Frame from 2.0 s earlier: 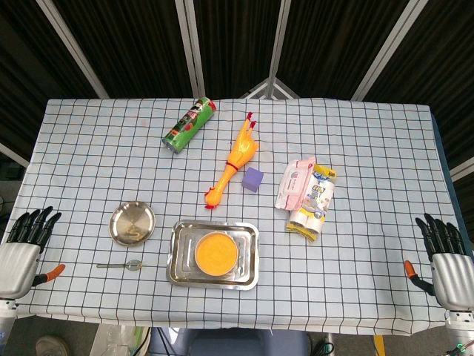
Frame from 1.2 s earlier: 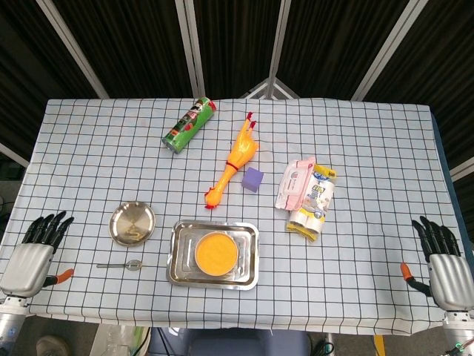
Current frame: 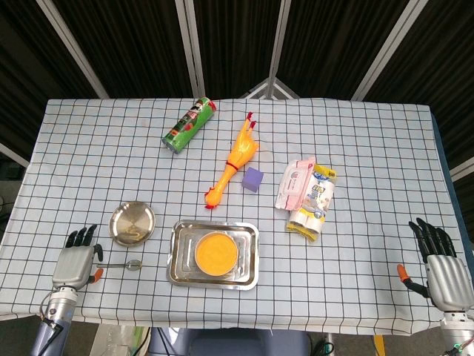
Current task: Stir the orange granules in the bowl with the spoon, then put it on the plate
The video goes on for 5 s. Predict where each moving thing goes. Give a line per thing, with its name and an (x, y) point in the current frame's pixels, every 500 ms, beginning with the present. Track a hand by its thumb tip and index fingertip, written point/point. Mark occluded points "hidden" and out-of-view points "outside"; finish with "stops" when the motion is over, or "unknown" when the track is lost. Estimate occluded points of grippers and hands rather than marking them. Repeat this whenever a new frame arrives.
metal spoon: (121, 266) (121, 266) (121, 266) (122, 266) (124, 260) (122, 233) (138, 216) (165, 222) (207, 245) (213, 254) (207, 252)
left robot hand: (101, 270)/(101, 260) (104, 268)/(105, 261) (106, 268)/(107, 263) (107, 268)/(108, 263) (108, 261)/(109, 256) (110, 235)/(112, 228) (133, 220)/(136, 214) (160, 225)/(162, 220) (197, 248)/(199, 242) (205, 257)/(207, 251) (197, 253)/(200, 243)

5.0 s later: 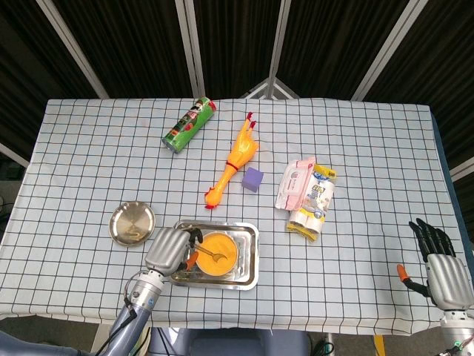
left robot hand: (197, 253)/(200, 243) (186, 258)/(192, 231) (173, 253)/(181, 222) (179, 246)/(186, 225) (184, 252)/(189, 239) (174, 258)/(179, 241) (178, 259)/(183, 244) (186, 258)/(189, 245) (188, 258)/(191, 247) stops

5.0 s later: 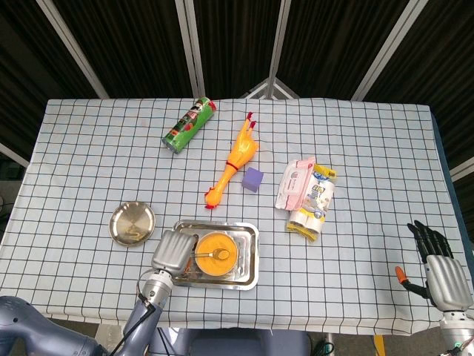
metal spoon: (207, 254) (207, 254) (207, 254) (207, 258) (206, 257) (206, 257) (205, 256) (202, 246) (201, 242) (201, 250) (203, 253)
left robot hand: (190, 259)/(194, 249) (193, 259)/(196, 250) (193, 258)/(196, 250) (192, 257)/(195, 251) (192, 257)/(195, 249) (193, 257)/(195, 250) (192, 255)/(195, 248) (189, 243)/(192, 236) (191, 238)/(195, 231) (193, 245)/(197, 239) (197, 248)/(202, 243)

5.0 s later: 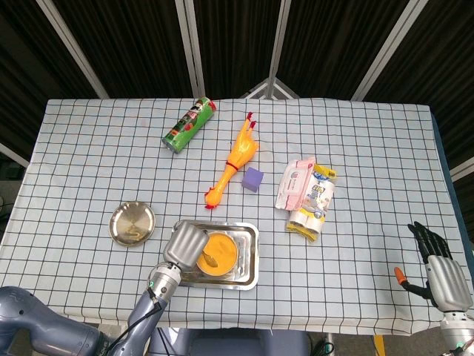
metal spoon: (203, 253) (209, 242) (206, 254) (207, 246) (208, 237) (206, 236) (209, 237) (205, 245) (201, 236) (208, 240) (206, 250)
left robot hand: (197, 248)/(202, 243) (201, 239)/(205, 232) (198, 249)/(202, 243) (199, 242)/(203, 236) (198, 234)/(202, 228) (197, 234)/(201, 228) (200, 237)/(206, 230) (196, 243)/(201, 236) (193, 236)/(198, 227) (200, 240)/(204, 233) (197, 248)/(201, 241)

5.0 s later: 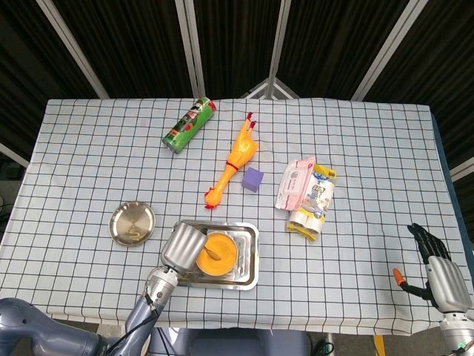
metal spoon: (206, 250) (201, 251) (203, 252) (203, 246) (204, 242) (200, 244) (194, 237) (168, 216) (128, 213) (127, 215) (131, 219)
left robot hand: (197, 248)/(201, 241) (192, 248)/(196, 242) (194, 249)/(199, 243) (194, 242)/(199, 236) (194, 239)/(198, 233) (188, 240)/(193, 235) (181, 233)/(184, 227) (156, 213)/(159, 207) (120, 209)/(121, 203) (121, 210)/(123, 203) (124, 215)/(128, 206)

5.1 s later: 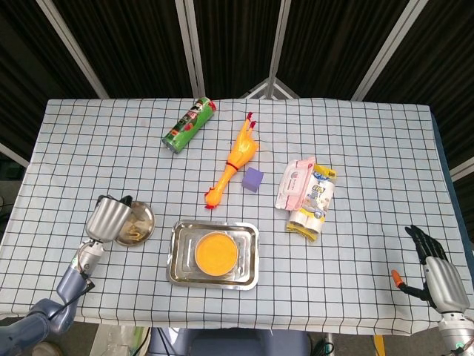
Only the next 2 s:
left robot hand: (124, 216)/(129, 207) (120, 217)/(124, 208) (116, 219)/(120, 203) (112, 223)/(117, 198) (101, 231)/(108, 193)

